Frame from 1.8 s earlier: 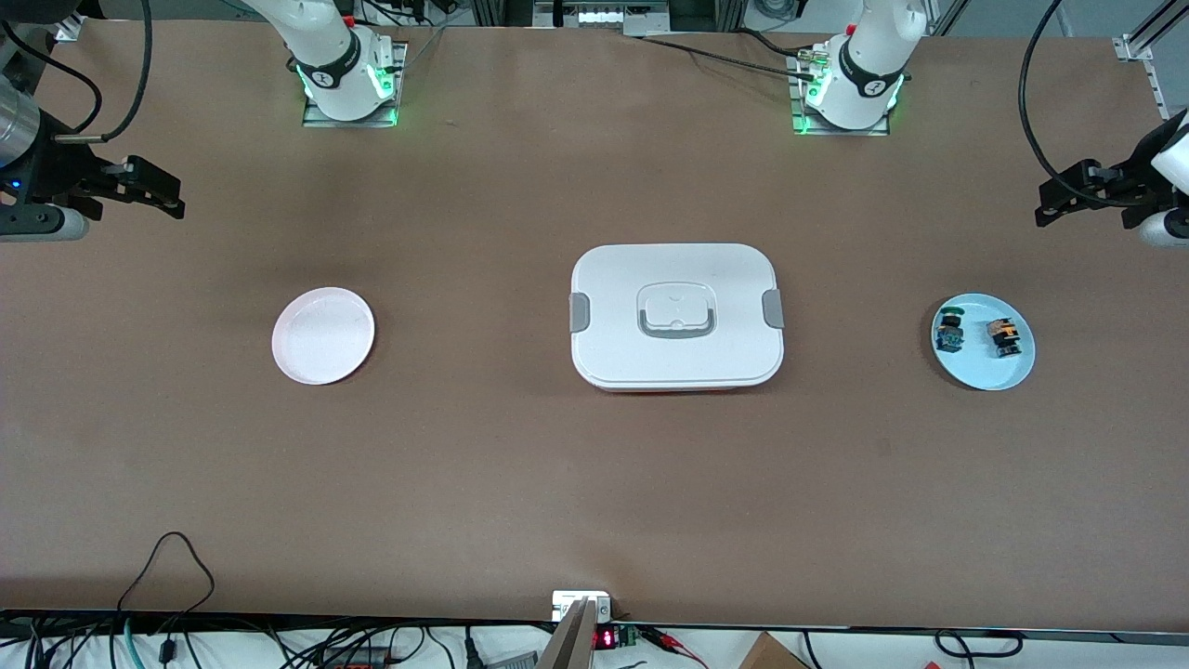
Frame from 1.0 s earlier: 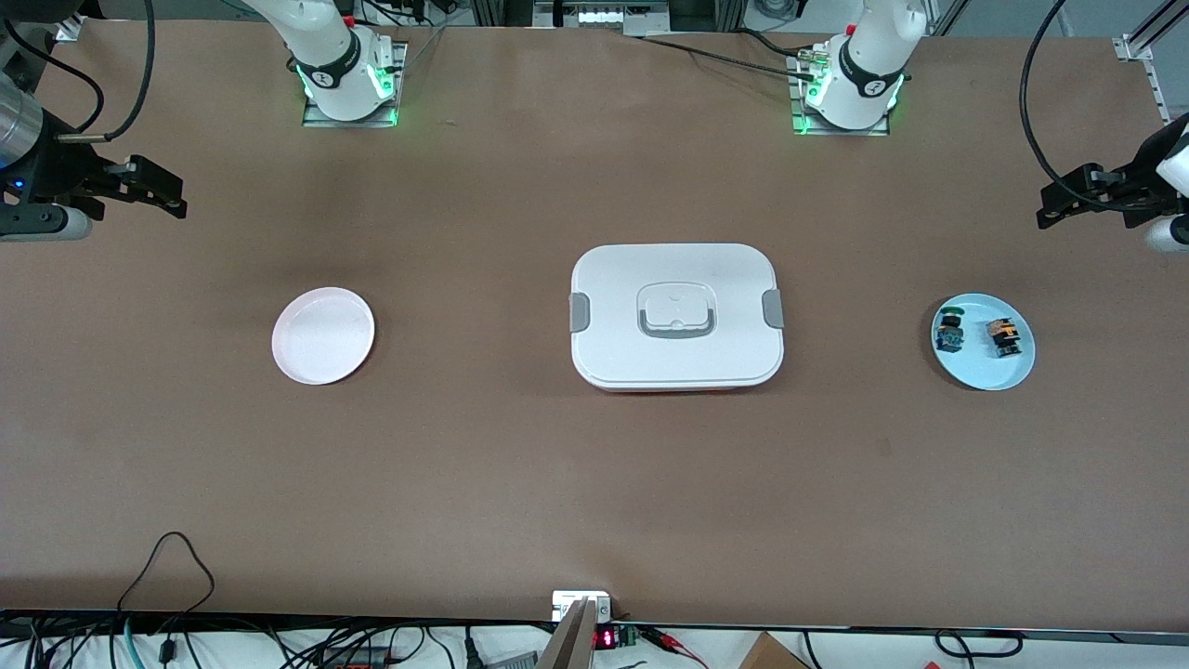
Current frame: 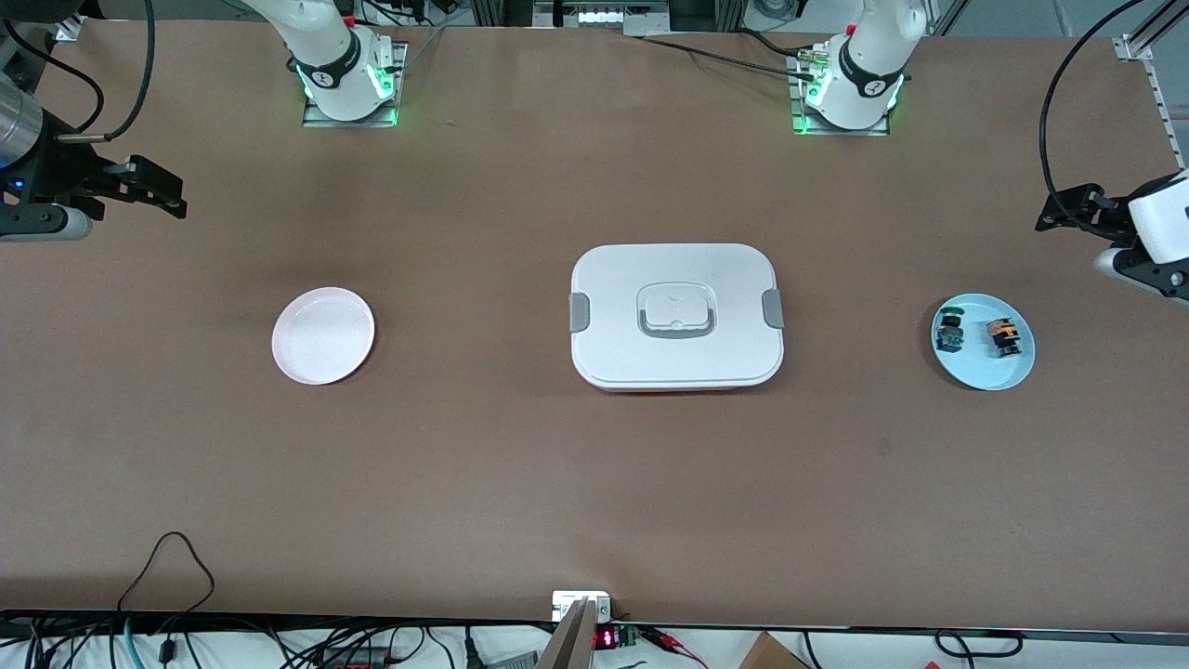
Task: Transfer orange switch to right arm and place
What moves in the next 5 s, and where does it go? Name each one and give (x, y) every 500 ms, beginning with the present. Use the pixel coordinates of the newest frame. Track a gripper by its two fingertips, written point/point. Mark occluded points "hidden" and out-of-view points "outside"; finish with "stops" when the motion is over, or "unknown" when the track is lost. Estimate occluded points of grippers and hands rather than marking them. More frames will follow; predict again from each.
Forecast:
orange switch: (1005, 336) (1005, 336) (1005, 336) (1005, 336) (1005, 336) (1005, 336) (1005, 336) (1005, 336) (1006, 337) (1010, 340) (974, 326)
robot's left gripper: (1041, 224)/(1106, 251) (1041, 226)/(1091, 268) (1039, 271)/(1066, 322) (1032, 310)/(1046, 358) (1008, 311)/(1018, 358) (1008, 309)/(1019, 355) (1001, 311)/(1012, 357) (1000, 313)/(1012, 358) (1001, 321)/(1010, 354) (1007, 326)/(1015, 361) (984, 312)/(984, 352)
robot's right gripper: (105, 213)/(180, 211) (105, 212)/(180, 211) (102, 211)/(177, 210) (79, 196)/(156, 196) (87, 203)/(163, 204) (93, 204)/(168, 204) (101, 215)/(176, 215) stops

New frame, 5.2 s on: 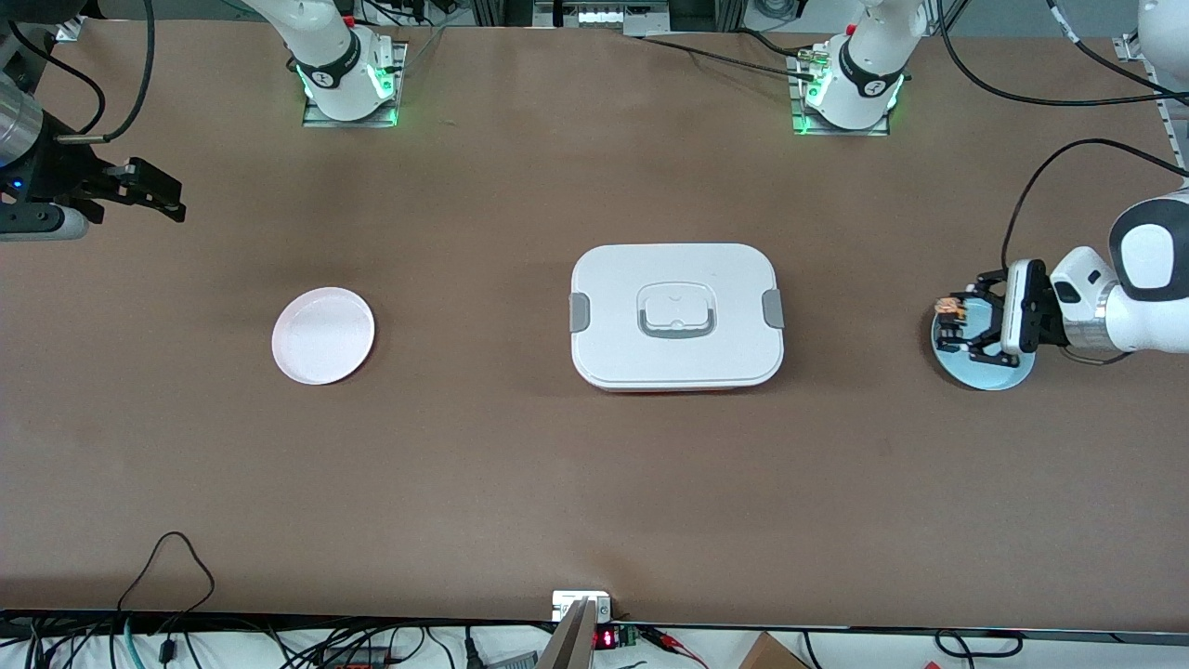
orange switch: (949, 320) (875, 283) (795, 251) (711, 239) (653, 222) (633, 206) (627, 195) stops
robot's left gripper: (954, 300)/(950, 340) (879, 262)/(868, 302) (805, 230)/(792, 273) (709, 215)/(700, 262) (651, 197)/(646, 248) (634, 181)/(628, 231) (630, 172)/(624, 223) stops
robot's right gripper: (104, 216)/(179, 215) (104, 216)/(179, 215) (95, 216)/(171, 215) (111, 216)/(184, 214) (223, 231)/(278, 215) (355, 221)/(389, 188) (484, 208)/(491, 178) (551, 219)/(557, 190) (573, 224)/(581, 195) (600, 227)/(608, 197) (628, 227)/(636, 200)

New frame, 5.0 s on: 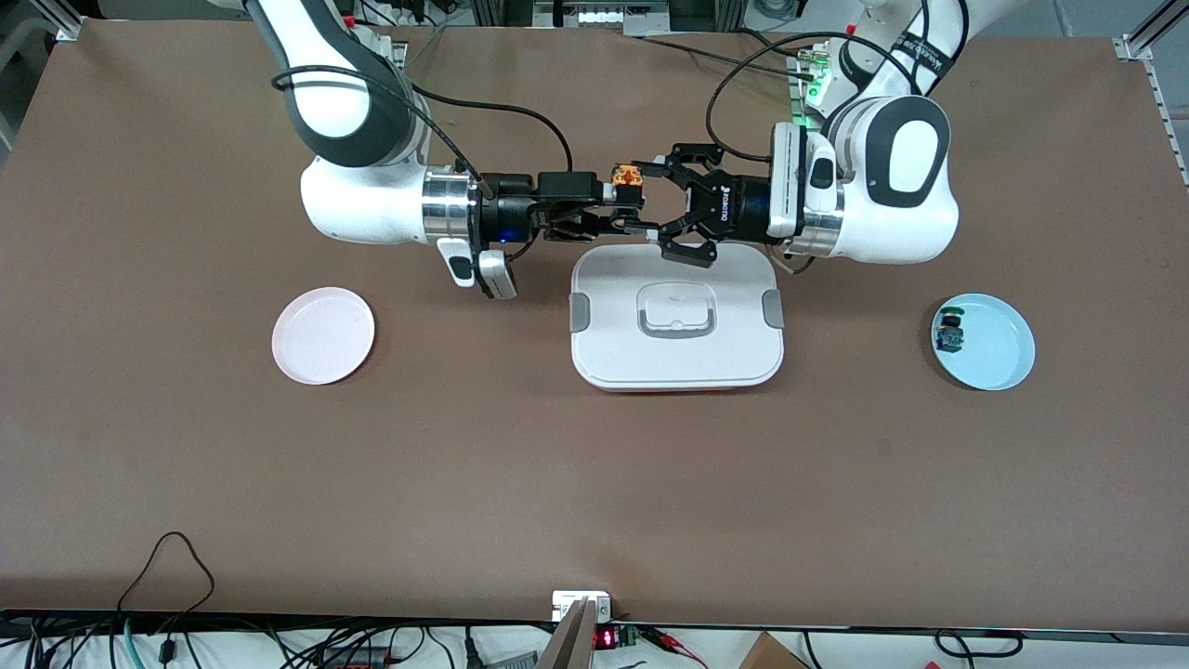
orange switch: (628, 195) (628, 195) (628, 195) (627, 193) (626, 192) (627, 190) (628, 187) (614, 191) (557, 211) (457, 234) (380, 250)
robot's left gripper: (629, 172)/(624, 223) (629, 172)/(624, 223) (629, 171)/(624, 223) (628, 170)/(623, 222) (627, 168)/(622, 220) (627, 168)/(622, 219) (669, 159)/(659, 233) (818, 224)/(823, 297) (880, 246)/(885, 315) (900, 233)/(899, 309) (871, 227)/(865, 301)
robot's right gripper: (630, 226)/(638, 199) (632, 225)/(640, 198) (633, 224)/(641, 200) (643, 217)/(647, 205) (642, 216)/(646, 204) (642, 215)/(646, 203) (645, 209)/(649, 196) (637, 215)/(641, 201) (575, 234)/(579, 220) (469, 253)/(475, 239) (391, 260)/(403, 245)

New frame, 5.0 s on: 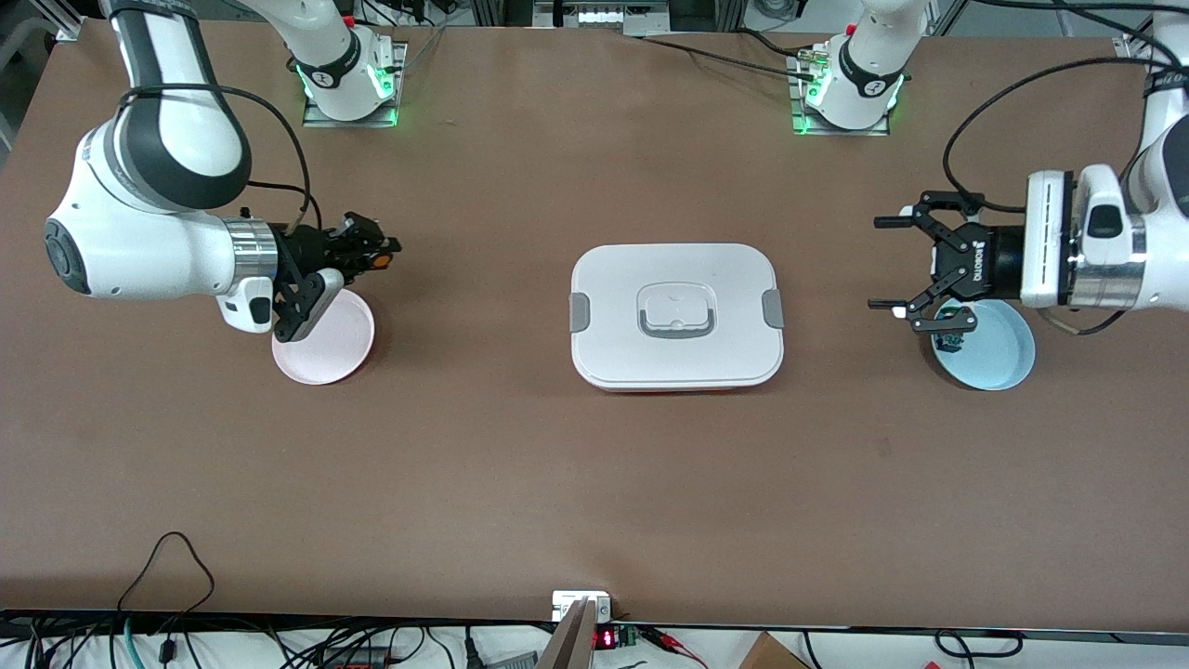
orange switch: (375, 251) hidden hidden hidden hidden hidden (321, 344) stops
robot's left gripper: (873, 225)/(867, 300) (923, 207)/(946, 282) (1005, 260)/(1061, 326) (1048, 260)/(1122, 317) (1036, 254)/(1113, 286) (977, 242)/(1058, 244) (1024, 253)/(1097, 250) (992, 264)/(1064, 263) (1010, 272)/(1084, 269) (1010, 262)/(1085, 259) (1013, 263)/(1089, 259)
robot's right gripper: (386, 261)/(398, 245) (295, 297)/(308, 278) (302, 327)/(311, 307) (316, 336)/(321, 316) (322, 344)/(325, 325) (320, 355)/(323, 336) (322, 360)/(325, 331) (303, 369)/(311, 321) (281, 361)/(303, 306) (249, 317)/(300, 282) (205, 251)/(263, 241)

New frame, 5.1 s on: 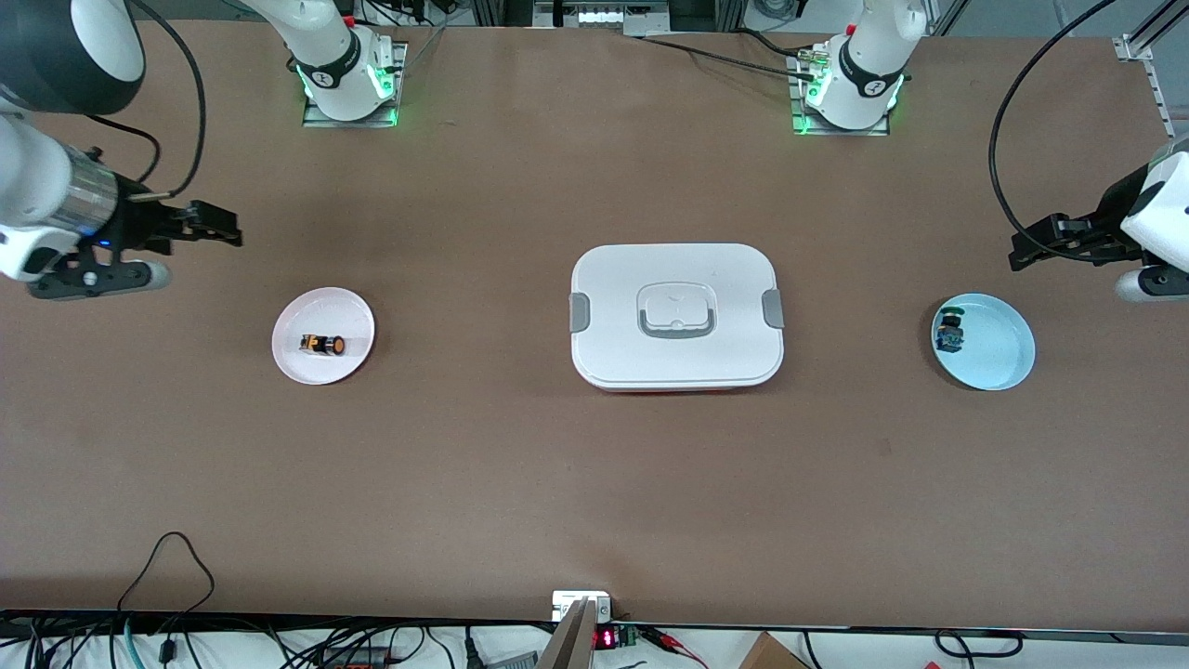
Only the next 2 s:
robot's right gripper: (176, 247)/(240, 239) (102, 257)/(174, 255) (90, 244)/(164, 245) (116, 247)/(185, 248) (92, 224)/(165, 224)

